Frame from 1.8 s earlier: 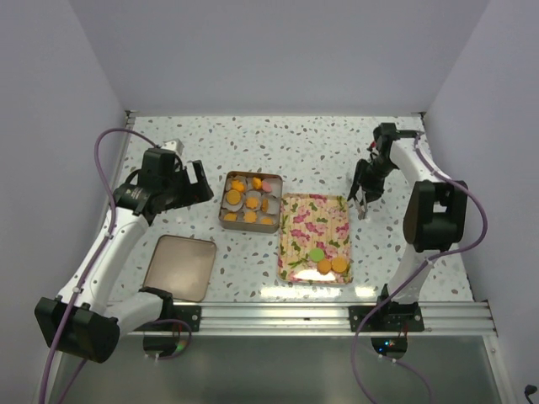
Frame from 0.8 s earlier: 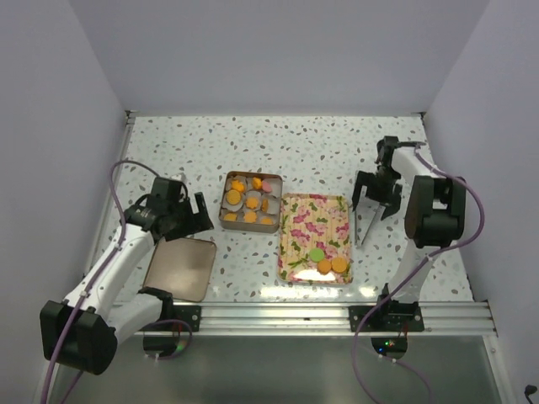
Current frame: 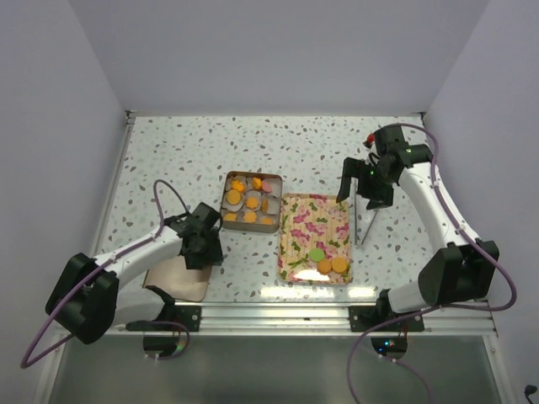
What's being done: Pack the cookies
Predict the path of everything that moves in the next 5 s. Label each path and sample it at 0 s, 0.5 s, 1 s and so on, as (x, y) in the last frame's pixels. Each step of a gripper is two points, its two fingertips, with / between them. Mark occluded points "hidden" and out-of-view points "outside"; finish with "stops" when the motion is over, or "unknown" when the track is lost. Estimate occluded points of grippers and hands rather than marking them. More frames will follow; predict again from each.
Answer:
tan square tin lid: (180, 268) (183, 268) (195, 236) (225, 144) (254, 113) (259, 115) (251, 120) (246, 130) (249, 139) (257, 158) (249, 161)
robot's left gripper: (202, 267)/(220, 263) (216, 264)/(220, 263) (217, 237)/(217, 237) (233, 119)/(233, 119) (254, 92)/(254, 92) (244, 102)/(244, 102) (237, 107)/(237, 107) (227, 126)/(222, 130) (224, 135)/(222, 134) (230, 150)/(234, 143) (233, 138)/(238, 131)
robot's right gripper: (338, 201)/(367, 207) (340, 202)/(369, 208) (333, 193)/(361, 201) (308, 109)/(309, 125) (279, 103)/(267, 121) (279, 91)/(261, 107) (264, 113)/(254, 120) (272, 115)/(267, 118) (278, 123)/(274, 126) (286, 143)/(284, 145) (279, 157)/(279, 159)

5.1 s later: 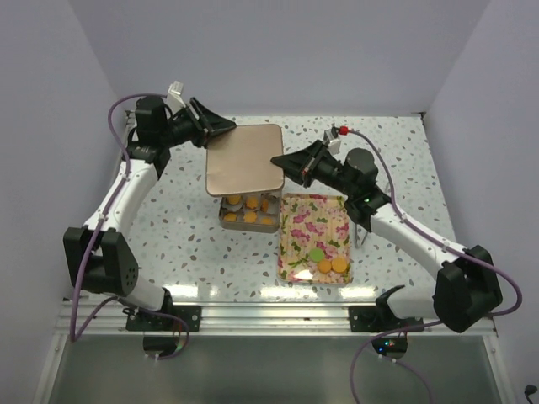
tan square tin lid: (244, 160) (252, 171) (261, 174) (250, 178) (248, 191) (249, 195) (251, 196) (251, 196) (251, 196) (256, 191) (257, 185)
robot's left gripper: (232, 132)/(236, 124) (218, 135)/(228, 123) (201, 173)/(216, 161) (205, 192)/(220, 183) (208, 194)/(222, 185) (222, 204)/(238, 197) (221, 200)/(238, 194) (220, 200)/(238, 195) (224, 191)/(242, 188) stops
robot's right gripper: (271, 162)/(271, 164) (265, 170)/(266, 172) (273, 173)/(274, 175) (264, 179)/(265, 181) (264, 194)/(264, 196) (268, 199)/(269, 201) (272, 197)/(280, 203) (282, 205)/(298, 213) (270, 194)/(289, 208) (267, 188)/(284, 203) (267, 189)/(285, 203)

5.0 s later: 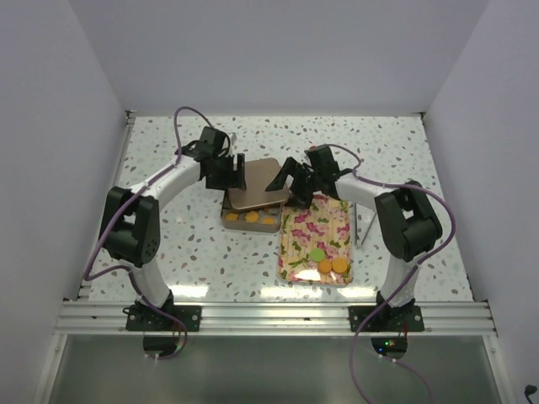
tan square tin lid: (257, 184) (262, 182) (268, 179) (278, 168) (282, 155) (272, 144) (273, 132) (259, 153) (253, 175) (256, 188) (258, 191)
robot's left gripper: (226, 189)/(246, 188) (225, 192)/(243, 192) (218, 211)/(236, 212) (218, 210)/(236, 211) (220, 204)/(238, 205) (222, 194)/(240, 194) (213, 178)/(232, 177) (191, 185)/(210, 180) (201, 197)/(219, 192) (206, 202)/(223, 197) (212, 206)/(228, 201)
robot's right gripper: (267, 190)/(285, 204) (267, 195)/(287, 208) (280, 173)/(302, 185) (290, 157)/(310, 170) (280, 155)/(293, 173) (280, 156)/(281, 158) (279, 140)/(281, 142) (272, 157)/(274, 159) (267, 198)/(269, 200) (265, 201)/(267, 203) (267, 206)/(269, 207)

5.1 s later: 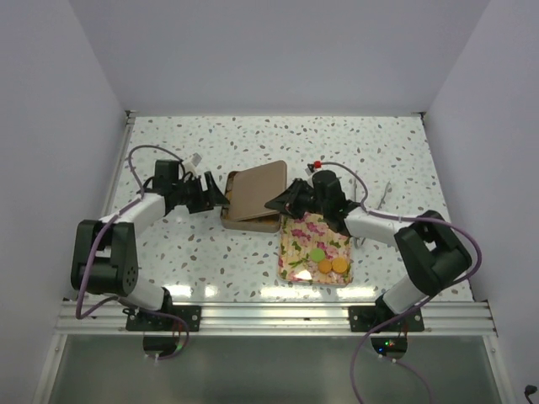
robot's left gripper: (214, 207)/(229, 202) (216, 207)/(231, 202) (216, 207)/(231, 201) (217, 205)/(231, 200) (217, 206)/(231, 200) (216, 206)/(231, 200) (216, 206)/(231, 200) (222, 208)/(236, 203) (211, 200)/(229, 196) (185, 185)/(206, 177) (183, 201)/(203, 192)
robot's right gripper: (267, 206)/(268, 208) (265, 212)/(270, 217) (265, 212)/(275, 221) (268, 216)/(283, 225) (274, 224)/(290, 232) (270, 215)/(286, 223) (267, 213)/(283, 220) (266, 212)/(281, 219) (265, 211)/(282, 218) (267, 195)/(286, 201) (252, 190)/(266, 195)

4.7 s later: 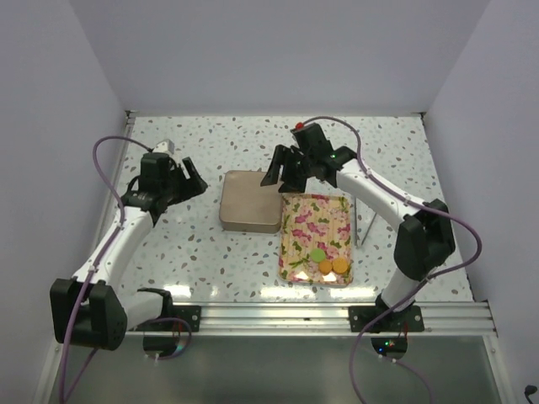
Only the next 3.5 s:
robot's left gripper: (186, 192)/(206, 184) (169, 194)/(192, 184) (157, 192)/(180, 180) (158, 197)/(180, 185) (149, 200)/(172, 186) (203, 167)/(223, 162) (165, 140)/(193, 130) (144, 214)/(171, 203)
robot's right gripper: (262, 185)/(279, 190) (249, 188)/(263, 194) (248, 184)/(261, 190) (253, 174)/(265, 180) (250, 158)/(262, 164) (295, 161)/(315, 166) (305, 170)/(330, 174) (330, 179)/(359, 178)

